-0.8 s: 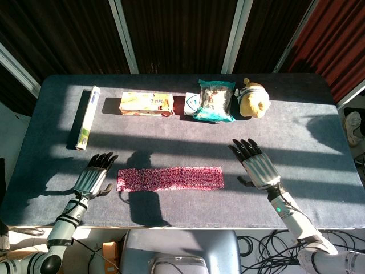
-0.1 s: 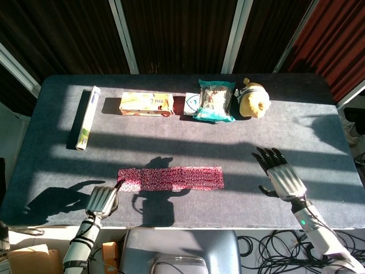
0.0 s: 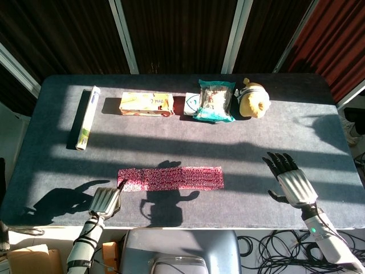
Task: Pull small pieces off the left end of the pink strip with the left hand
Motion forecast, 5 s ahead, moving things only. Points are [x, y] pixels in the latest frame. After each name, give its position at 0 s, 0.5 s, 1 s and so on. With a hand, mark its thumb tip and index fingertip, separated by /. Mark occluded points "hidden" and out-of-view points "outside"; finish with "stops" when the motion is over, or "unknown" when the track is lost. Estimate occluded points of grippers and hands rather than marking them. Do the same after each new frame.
pink patterned playing card: [125, 180] [125, 180] [122, 181] [112, 182] [106, 183] stops
pink patterned playing card: [129, 180] [129, 180] [129, 180] [129, 180] [129, 180] [129, 180] [129, 180] [128, 185] [122, 199] [116, 208] [116, 208]
left robot hand: [118, 197]/[125, 180] [116, 194]/[122, 179] [113, 195]/[118, 180] [96, 193]/[100, 179] [98, 191]/[104, 175] [116, 192]/[122, 175] [121, 196]/[126, 180] [120, 202]/[127, 186] [114, 214]/[122, 199] [100, 218]/[111, 202] [80, 207]/[94, 192]
right robot hand: [269, 191]/[262, 158] [277, 195]/[272, 161] [276, 196]/[271, 163] [276, 196]/[271, 163] [276, 197]/[270, 163] [276, 197]/[271, 164] [279, 197]/[274, 164] [278, 197]/[273, 164] [275, 199]/[270, 166] [283, 202]/[280, 168] [306, 209]/[309, 174]

